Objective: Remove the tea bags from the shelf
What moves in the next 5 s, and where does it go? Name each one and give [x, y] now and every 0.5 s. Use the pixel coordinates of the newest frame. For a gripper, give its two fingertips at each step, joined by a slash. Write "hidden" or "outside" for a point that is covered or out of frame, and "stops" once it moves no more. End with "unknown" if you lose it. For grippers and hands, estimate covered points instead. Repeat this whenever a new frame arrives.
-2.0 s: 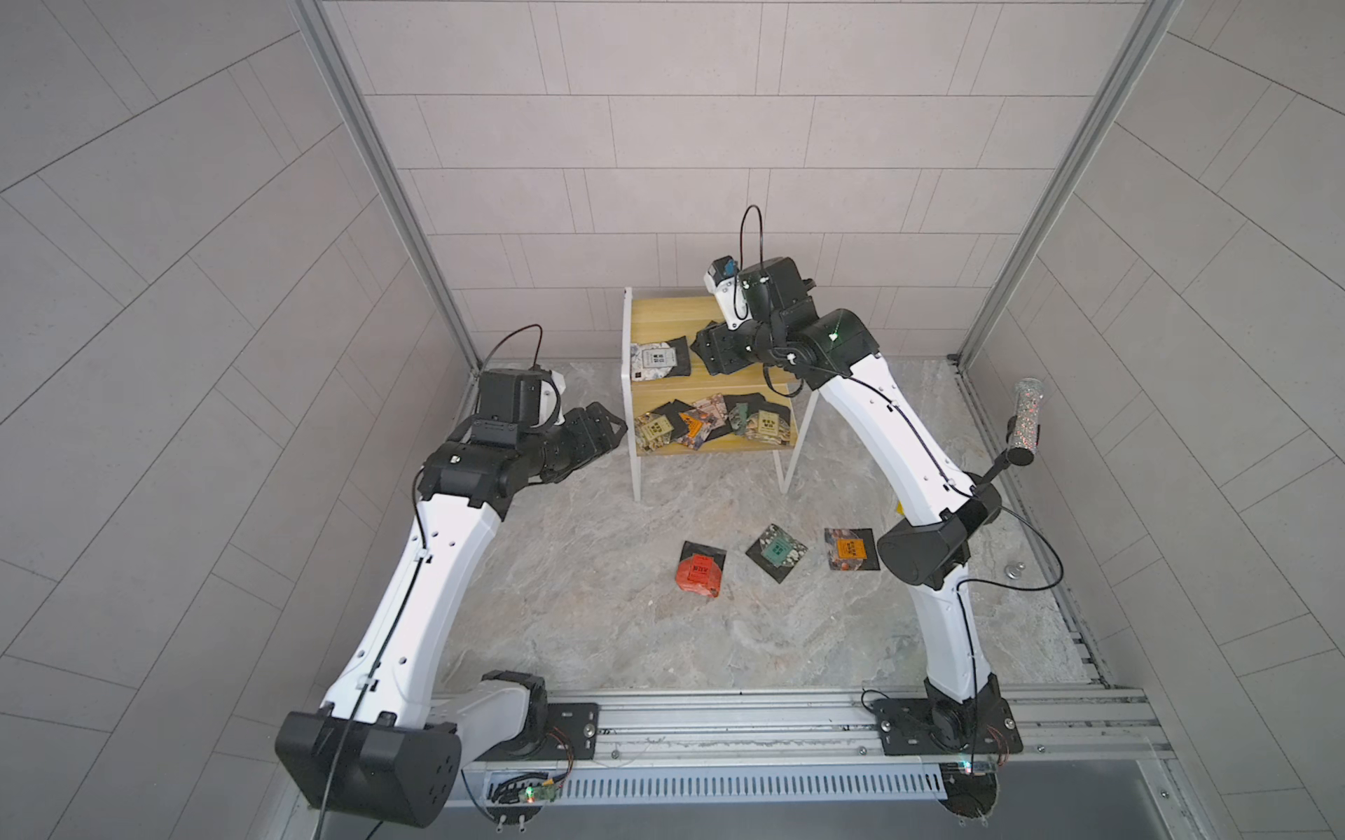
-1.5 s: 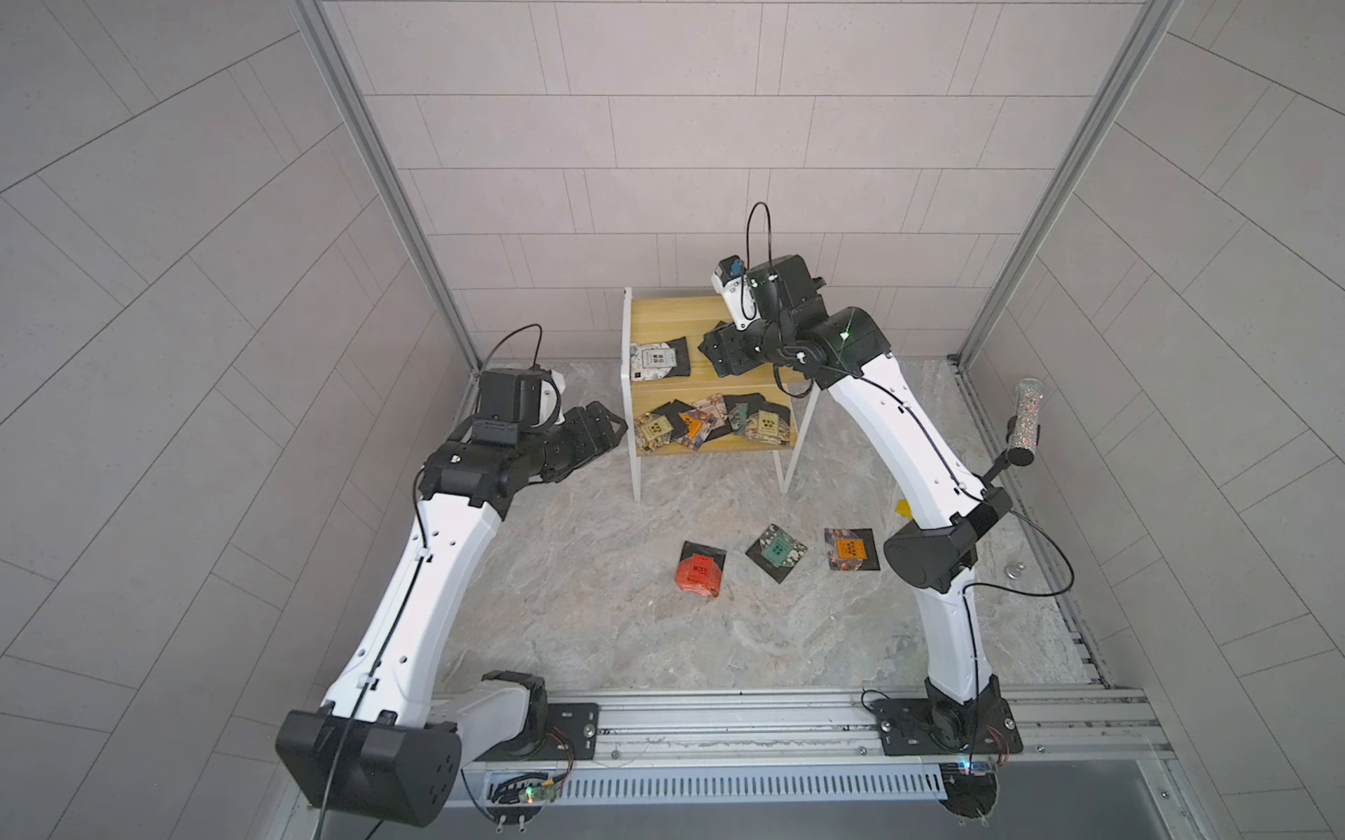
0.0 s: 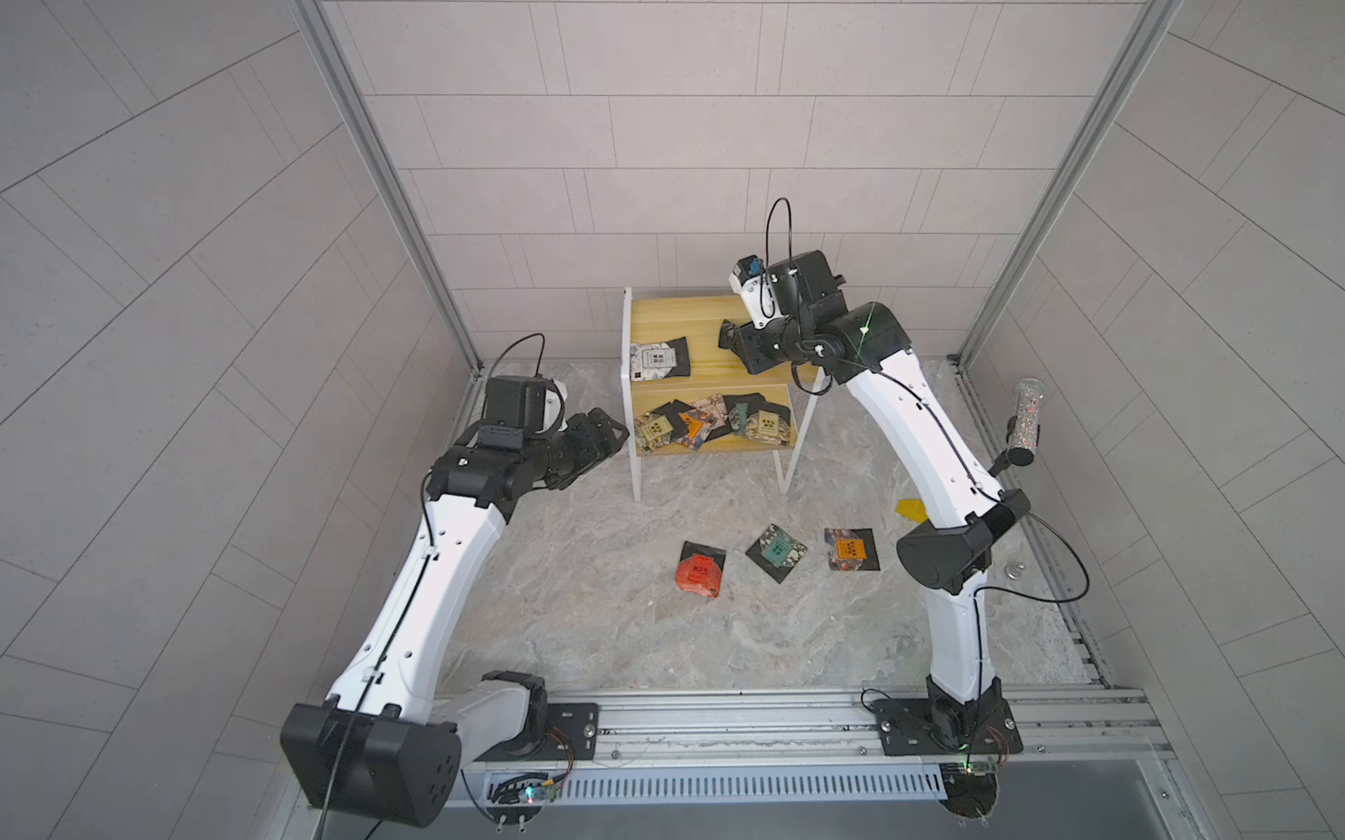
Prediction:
black tea bag with teal label: [738, 338] [738, 336] [738, 347] [740, 398] [720, 484] [679, 540] [646, 554] [626, 561] [634, 560] stops
left gripper: [628, 435]/[601, 409] [631, 433]/[601, 409] [631, 437]/[601, 414] [626, 446]/[598, 423] [619, 475]/[593, 451] [593, 493]/[567, 468] [588, 506]/[564, 478] [584, 512]/[561, 483] [584, 511]/[560, 481] [587, 502]/[562, 471] [602, 460]/[577, 434]
right gripper: [727, 342]/[731, 336] [731, 342]/[736, 338] [736, 355]/[740, 351] [745, 407]/[749, 402] [727, 491]/[731, 486] [687, 544]/[691, 540] [653, 558]/[657, 554] [633, 567]/[637, 563] [627, 584]/[633, 564] [631, 592]/[641, 561] [674, 558]/[694, 540]

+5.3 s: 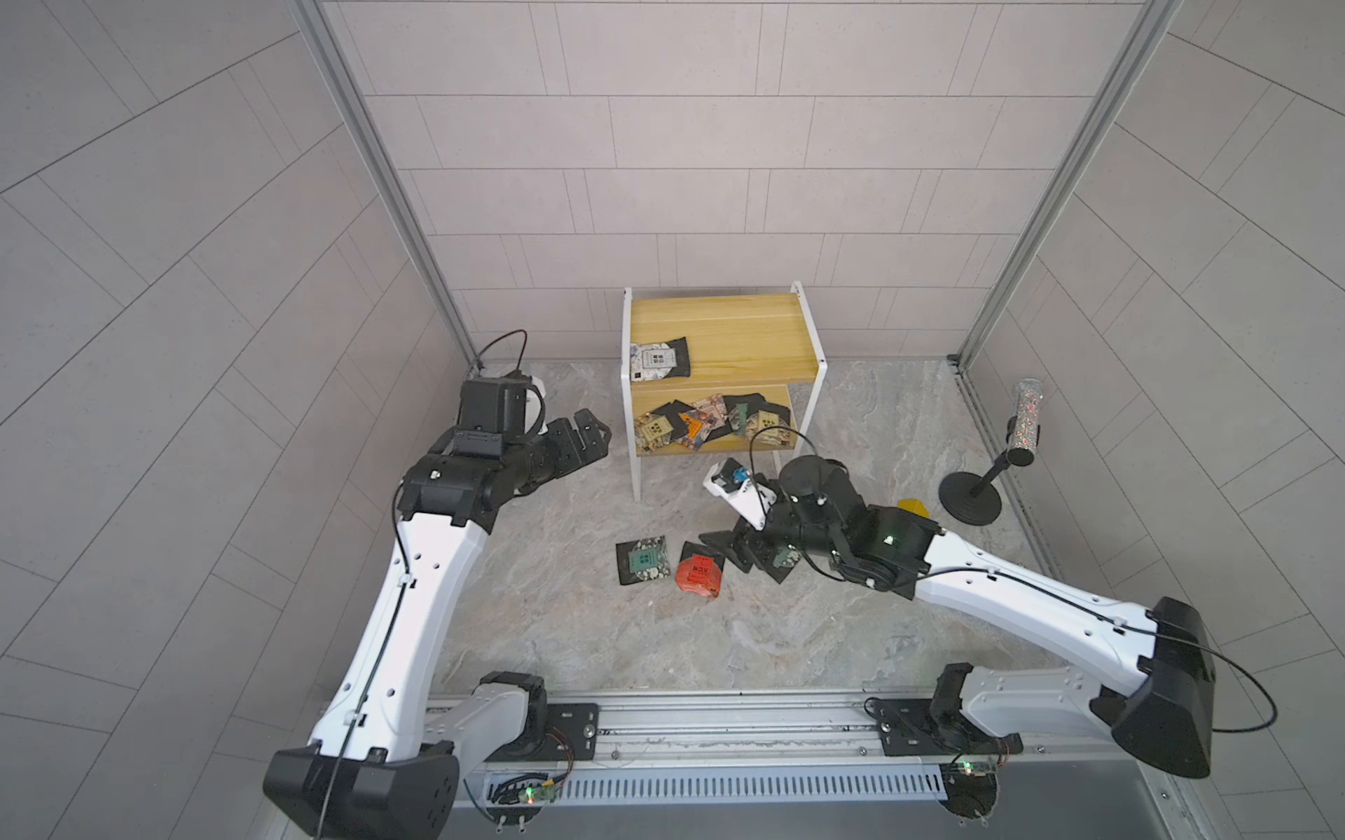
left gripper: [612, 435]/[586, 412] [642, 388]/[629, 363] [682, 373]/[665, 349] [711, 376]/[689, 356] [707, 392]/[681, 372] [691, 390]/[671, 375] [678, 381]/[668, 374] [673, 379]/[667, 375] [664, 389]/[657, 385] [633, 419]/[626, 415] [612, 467]/[606, 463]
right gripper: [700, 538]/[725, 527] [755, 519]/[781, 512] [770, 525]/[795, 519] [773, 531]/[799, 525] [772, 534]/[797, 526] [771, 535]/[797, 527] [770, 534]/[795, 527] [768, 532]/[793, 526] [767, 529]/[792, 524] [770, 525]/[795, 520] [774, 520]/[799, 517]

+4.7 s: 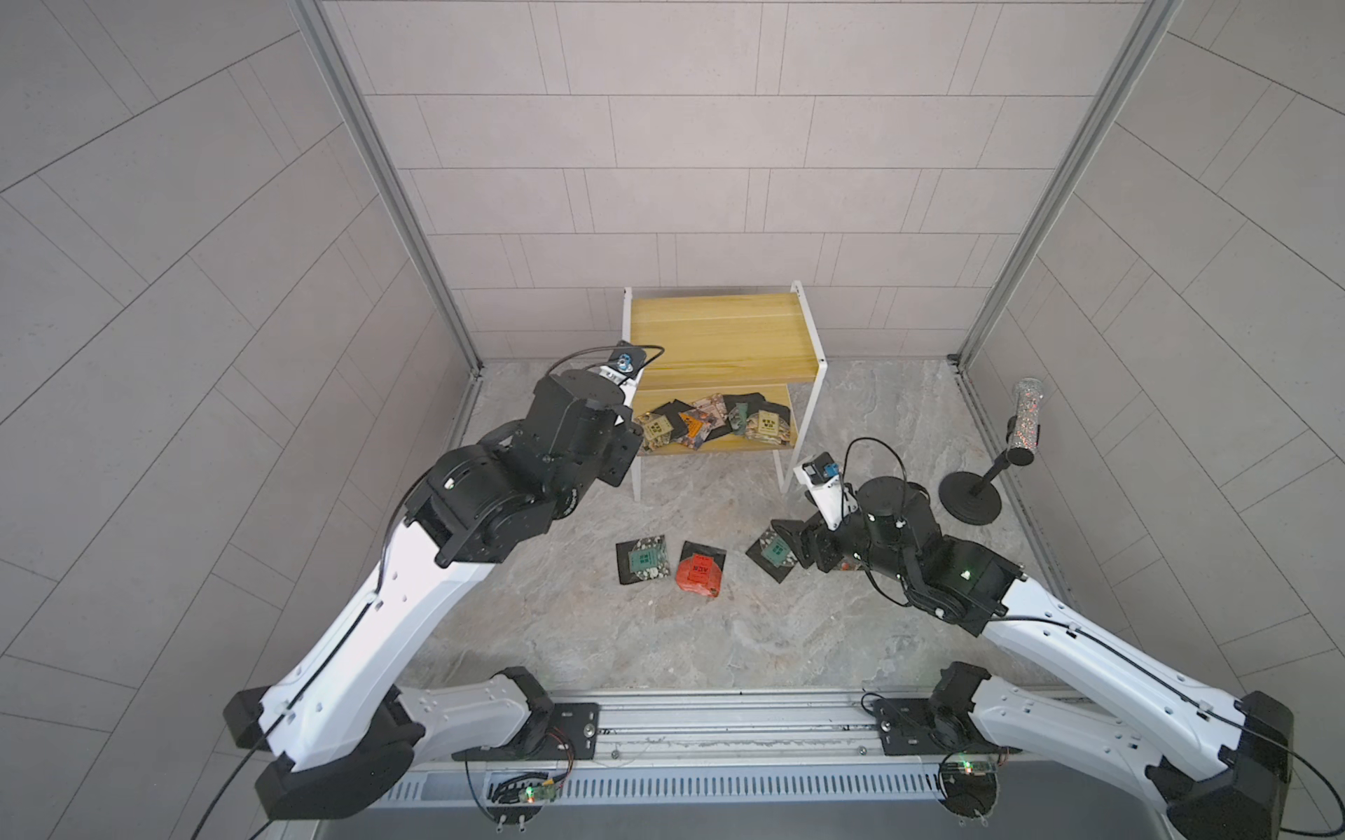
left gripper: [616, 435]/[609, 430] [610, 489]/[603, 485] [599, 532]/[593, 528] [591, 554]/[585, 550] [591, 564]/[581, 556] [597, 569]/[582, 552] [614, 555]/[601, 531] [637, 535]/[633, 506] [658, 531]/[658, 498] [670, 533]/[675, 502] [664, 537]/[669, 506]
right gripper: [771, 523]/[797, 519] [776, 518]/[801, 516] [781, 515]/[806, 513] [787, 512]/[813, 511] [791, 510]/[817, 510] [791, 510]/[816, 510] [785, 512]/[810, 511] [776, 514]/[801, 512] [761, 510]/[788, 504] [761, 489]/[780, 460] [758, 476]/[775, 448]

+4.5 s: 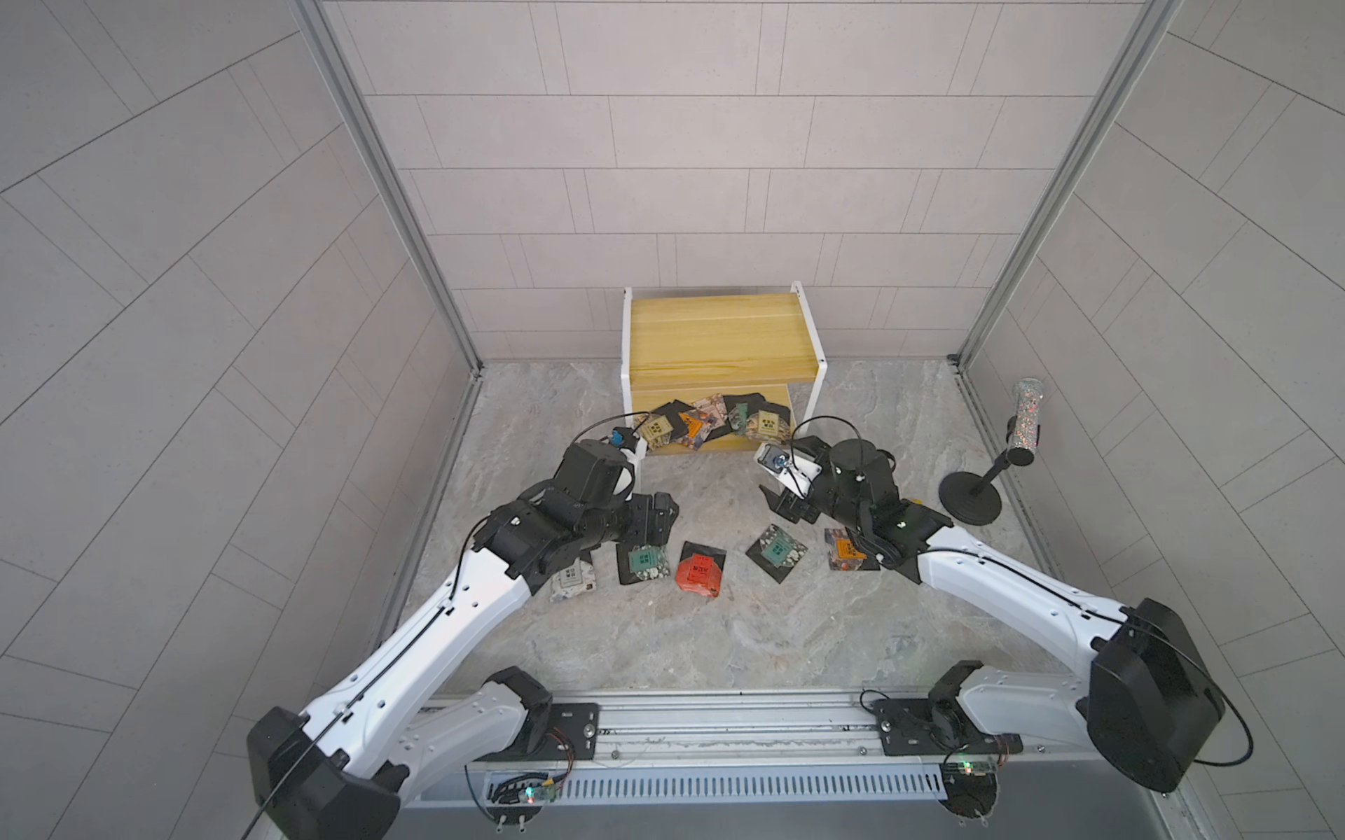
tea bag with yellow label: [769, 424] [769, 422] [769, 420] [769, 418] [769, 418] [771, 420] [766, 423] [762, 433] [797, 451] [849, 462] hidden
right gripper: [761, 489]/[780, 460] [758, 476]/[775, 448] [755, 462]/[771, 436] [754, 449]/[767, 427] [763, 437]/[769, 428] [766, 435]/[771, 430] [767, 436]/[771, 432] [769, 445]/[773, 441] [803, 464]/[807, 460] [851, 475]/[855, 470] [861, 476]/[865, 472]

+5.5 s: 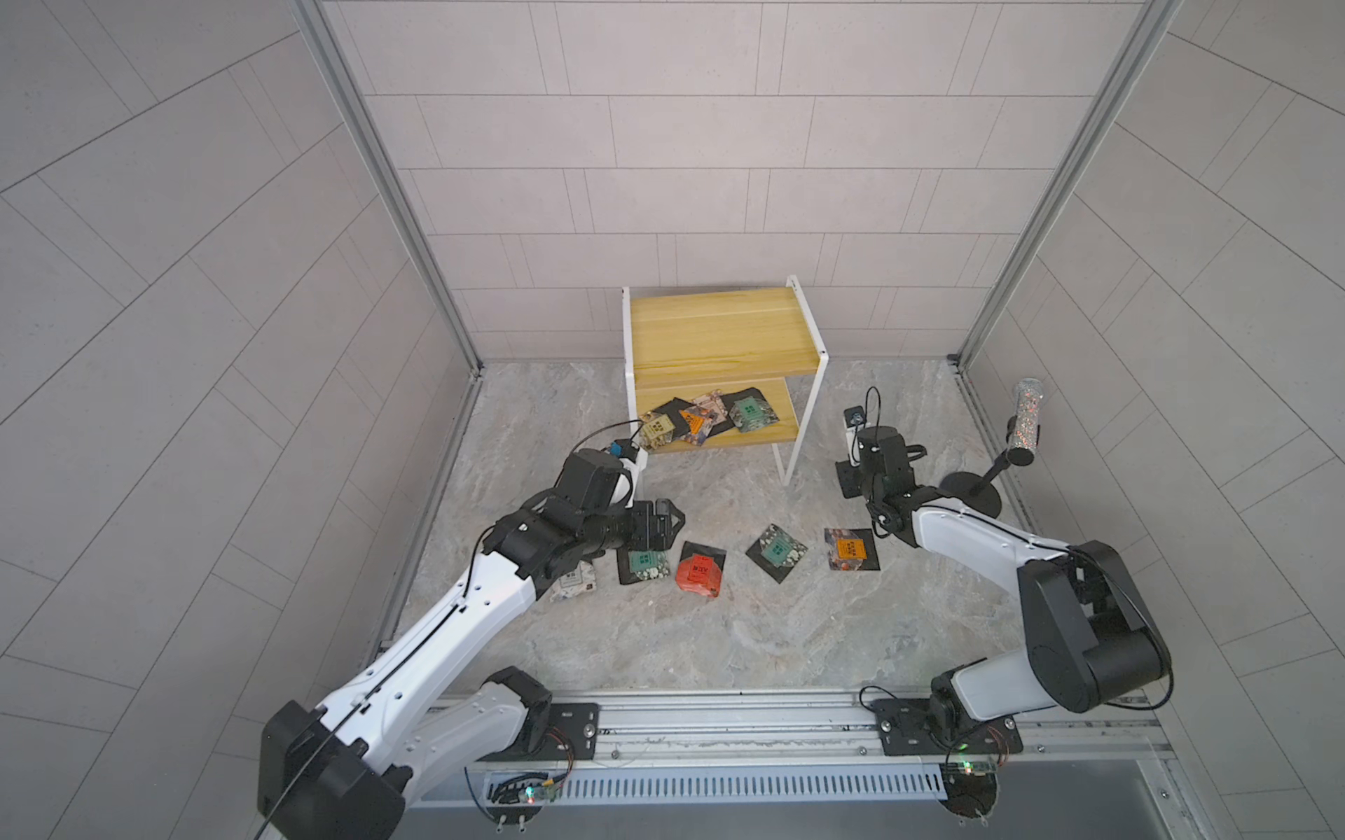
right gripper: [860, 475]/[864, 470] [851, 475]/[858, 470] [836, 475]/[859, 470] [835, 470]/[865, 462] [840, 467]/[866, 455] [817, 482]/[846, 472] [794, 495]/[824, 484] [769, 500]/[795, 481] [747, 490]/[769, 462] [735, 462]/[755, 431] [735, 445]/[750, 420]

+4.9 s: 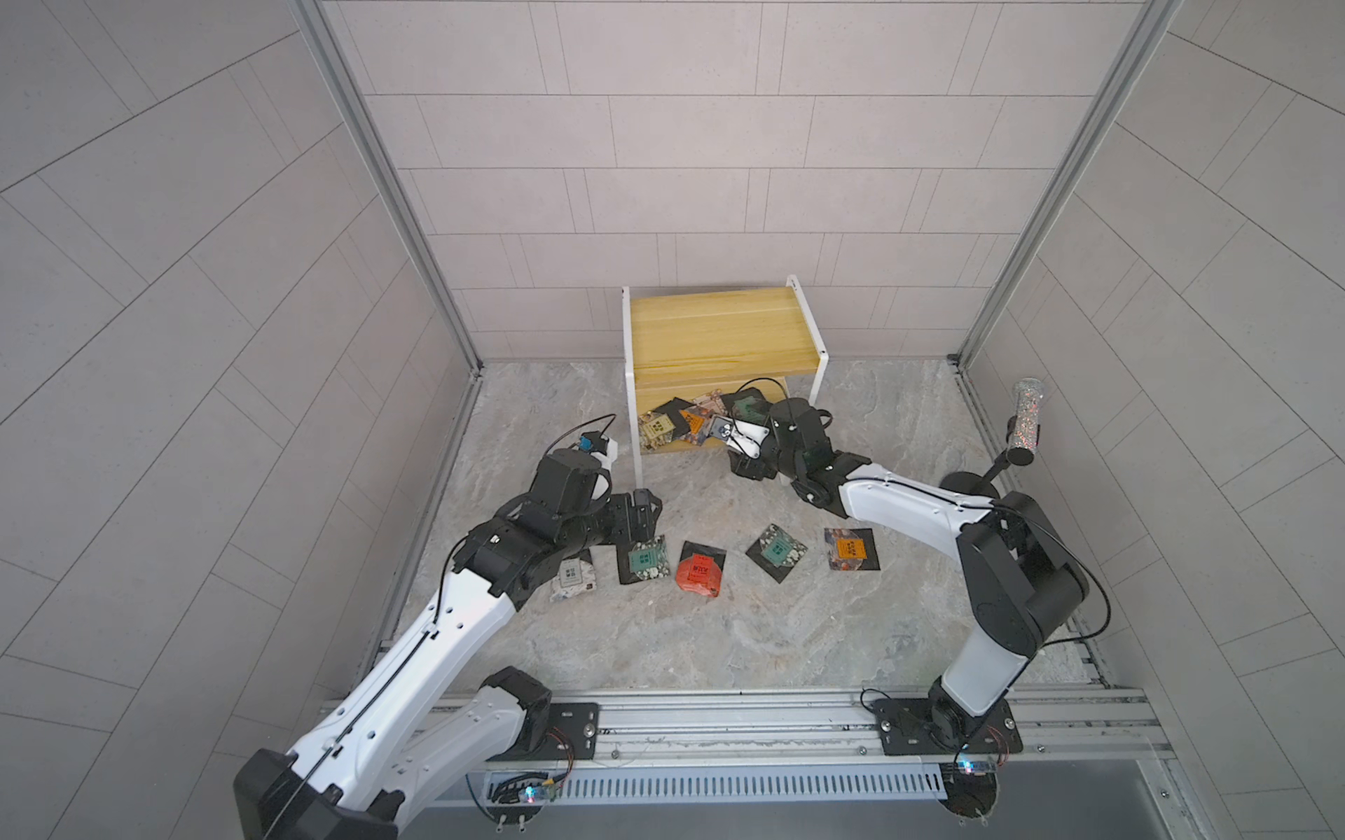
tea bag with green label: [750, 407] [749, 412] [751, 420] [754, 428] [761, 438] [767, 445] hidden [858, 508] [861, 537] hidden hidden
right gripper: [733, 447]/[750, 420] [745, 433]/[752, 423] [753, 433]/[757, 429] [760, 441]/[764, 437] [770, 451]/[774, 447] [805, 472]/[809, 468] [843, 497]/[847, 494] [851, 522]/[856, 519] [851, 552]/[857, 550] [840, 580]/[846, 578] [830, 592]/[838, 590]

